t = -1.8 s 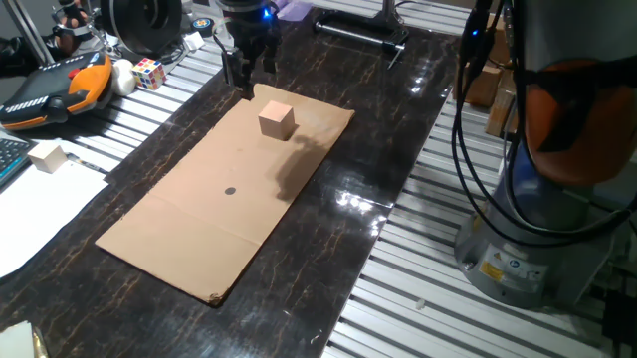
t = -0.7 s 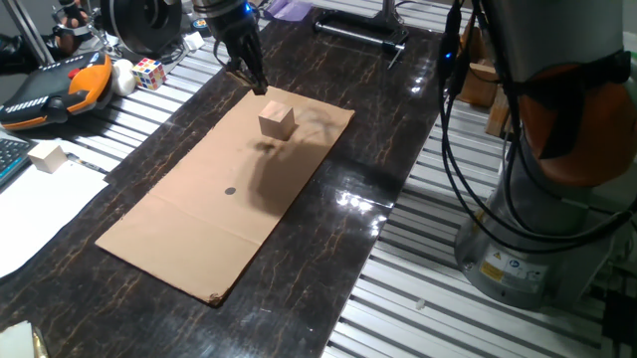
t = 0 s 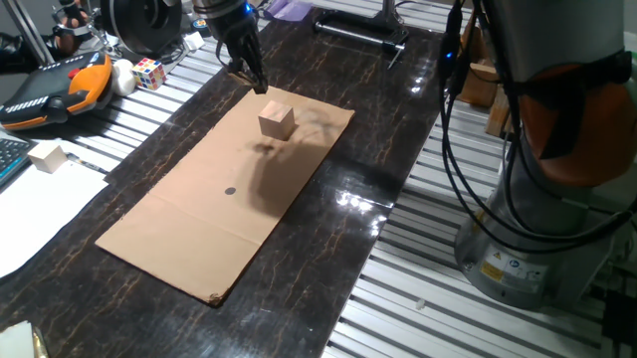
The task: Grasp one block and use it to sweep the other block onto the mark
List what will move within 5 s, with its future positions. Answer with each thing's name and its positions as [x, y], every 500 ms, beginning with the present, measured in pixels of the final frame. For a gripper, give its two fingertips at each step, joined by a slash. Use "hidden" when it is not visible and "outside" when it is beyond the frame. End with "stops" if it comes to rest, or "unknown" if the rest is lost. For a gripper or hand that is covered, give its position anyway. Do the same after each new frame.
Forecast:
gripper: [262, 89]/[262, 89] [262, 89]/[262, 89] [261, 89]/[261, 89] [262, 89]/[262, 89] [261, 91]/[264, 86] [261, 101]/[270, 83] [261, 111]/[277, 83] [265, 123]/[279, 97] [271, 122]/[284, 97] [270, 131]/[284, 107] [272, 130]/[281, 110]

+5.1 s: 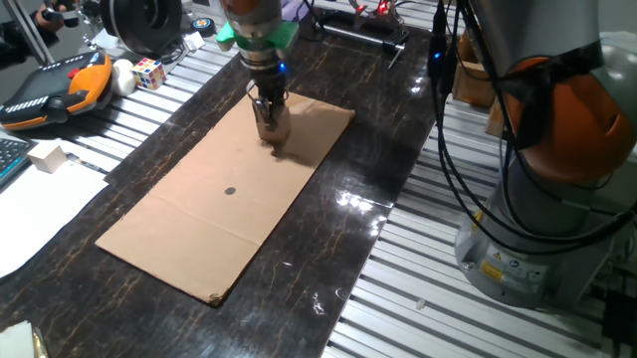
wooden block: [274, 124] [268, 122] [253, 128] [246, 139] [238, 150] [235, 157] [237, 160] [238, 161] [236, 163] [232, 168] [231, 174]
gripper: [271, 129]/[280, 109] [261, 129]/[273, 109] [246, 134]/[262, 113] [231, 147]/[252, 126] [221, 160]/[243, 138] [223, 165]/[245, 144] [225, 169]/[247, 148] [226, 170]/[246, 148] [226, 171]/[246, 149] [221, 175]/[241, 153] [220, 181]/[239, 160]

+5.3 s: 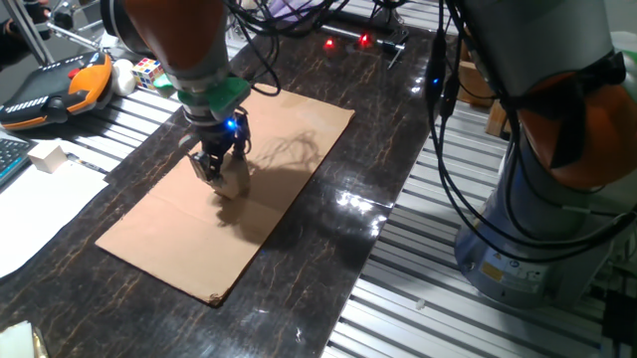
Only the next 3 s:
gripper: [219, 184]/[239, 163] [220, 188]/[240, 166] [220, 188]/[240, 166] [217, 188]/[242, 164] [219, 175]/[244, 149] [237, 150]/[246, 138] [246, 134]/[246, 134]

